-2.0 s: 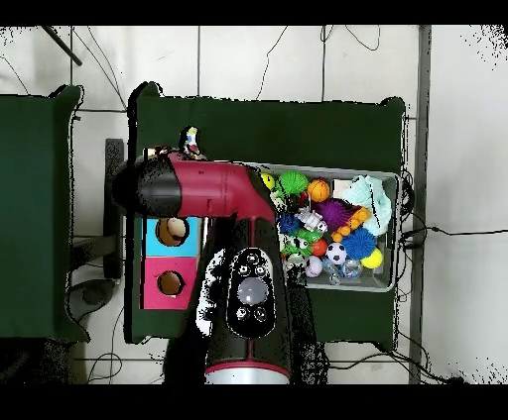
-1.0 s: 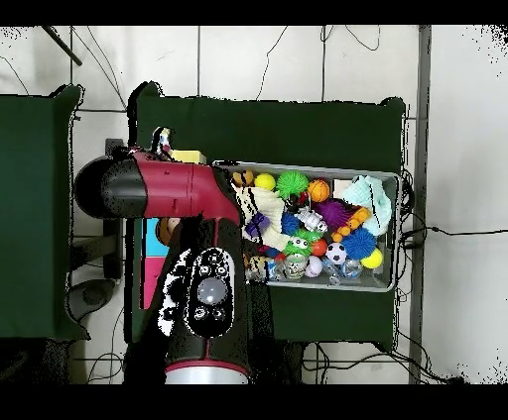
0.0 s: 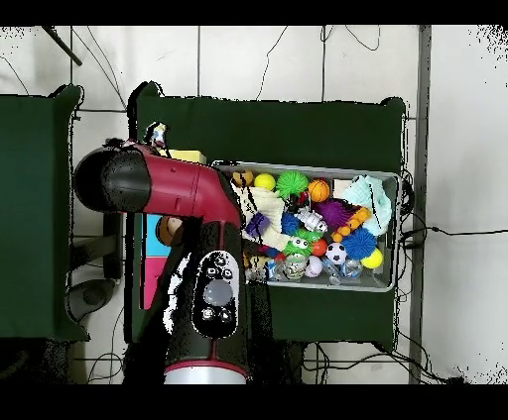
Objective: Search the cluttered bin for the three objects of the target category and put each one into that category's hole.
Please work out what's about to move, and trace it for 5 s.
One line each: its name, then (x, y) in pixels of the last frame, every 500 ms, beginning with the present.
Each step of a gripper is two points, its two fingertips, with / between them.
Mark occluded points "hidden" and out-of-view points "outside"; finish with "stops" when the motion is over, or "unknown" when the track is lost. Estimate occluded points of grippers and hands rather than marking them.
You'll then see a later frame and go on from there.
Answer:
multicolored polka-dot cloth: (163, 151) (171, 152) (184, 155) (193, 161) (197, 167) (194, 170) (194, 170) (186, 176) stops
gripper: (154, 152)/(154, 152) (164, 152)/(164, 152) (176, 152)/(176, 152) (189, 158)/(189, 158) (192, 166)/(192, 166) (187, 168)/(187, 168) (184, 169)/(184, 169) (175, 180)/(175, 180) (173, 181)/(173, 181) (176, 180)/(176, 180) (170, 177)/(180, 182)

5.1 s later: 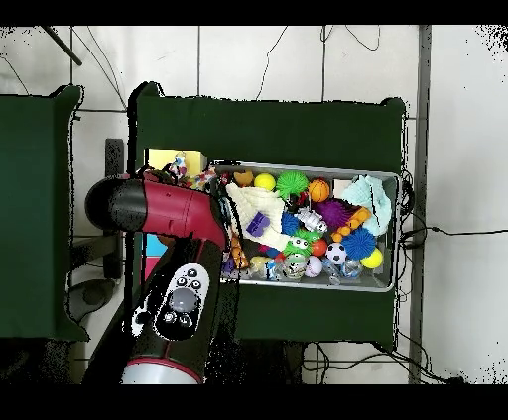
gripper: (167, 175)/(182, 182) (166, 175)/(182, 182) (164, 174)/(179, 182) (159, 175)/(175, 182) (158, 173)/(174, 181) (158, 173)/(174, 181) (157, 175)/(173, 183) (157, 169)/(173, 177) (173, 162)/(173, 162) (176, 159)/(176, 159) (180, 166)/(180, 166)

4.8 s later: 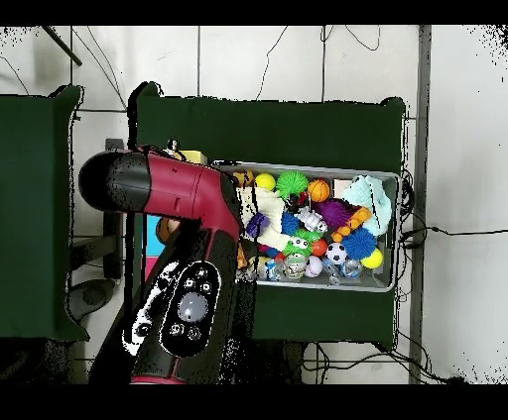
gripper: (177, 160)/(177, 160) (182, 168)/(182, 168) (180, 174)/(180, 174) (175, 176)/(175, 176) (178, 180)/(178, 180) (178, 175)/(178, 175) (176, 172)/(176, 172) (175, 170)/(175, 170) (174, 176)/(174, 176) (160, 180)/(160, 180) (163, 167)/(163, 167)

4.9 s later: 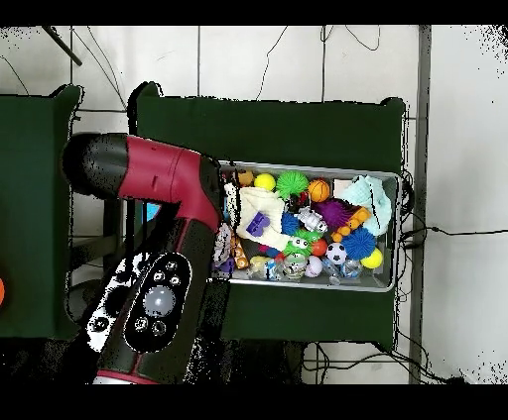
gripper: (165, 165)/(165, 165) (196, 147)/(196, 147) (216, 147)/(216, 147) (241, 150)/(241, 150) (243, 183)/(243, 183) (232, 204)/(232, 204) (227, 222)/(227, 222) (223, 234)/(235, 243) (223, 236)/(235, 245) (223, 240)/(234, 247) (229, 247)/(229, 247)

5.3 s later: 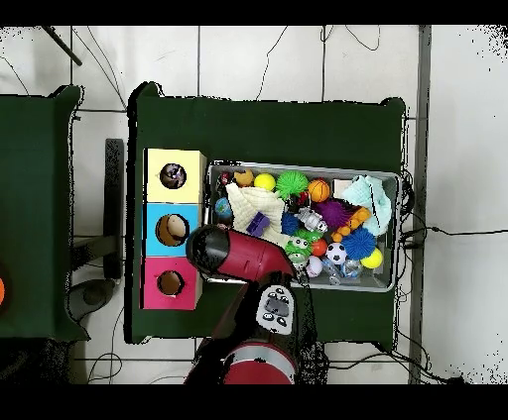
gripper: (228, 245)/(228, 245) (224, 224)/(224, 224) (214, 188)/(214, 188) (208, 163)/(208, 163) (194, 148)/(194, 148) (181, 158)/(181, 158) (181, 167)/(181, 167) (184, 171)/(184, 171) (176, 169)/(181, 171) (171, 166)/(186, 173) (169, 160)/(184, 167)

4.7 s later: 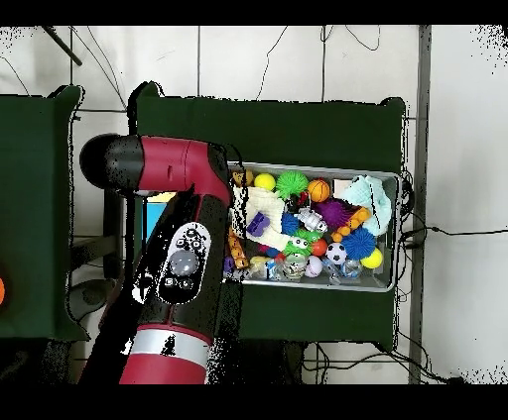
white and lilac patterned cloth: hidden (164, 177) (159, 171) (156, 169) (157, 169) (159, 169) hidden hidden hidden hidden hidden
gripper: (171, 164)/(186, 171) (164, 158)/(180, 165) (153, 147)/(170, 155) (158, 145)/(159, 145) (165, 143)/(165, 143) (173, 142)/(173, 142) (171, 146)/(171, 146) (173, 153)/(173, 153) (181, 162)/(181, 162) (182, 169)/(182, 169) (179, 169)/(179, 169)

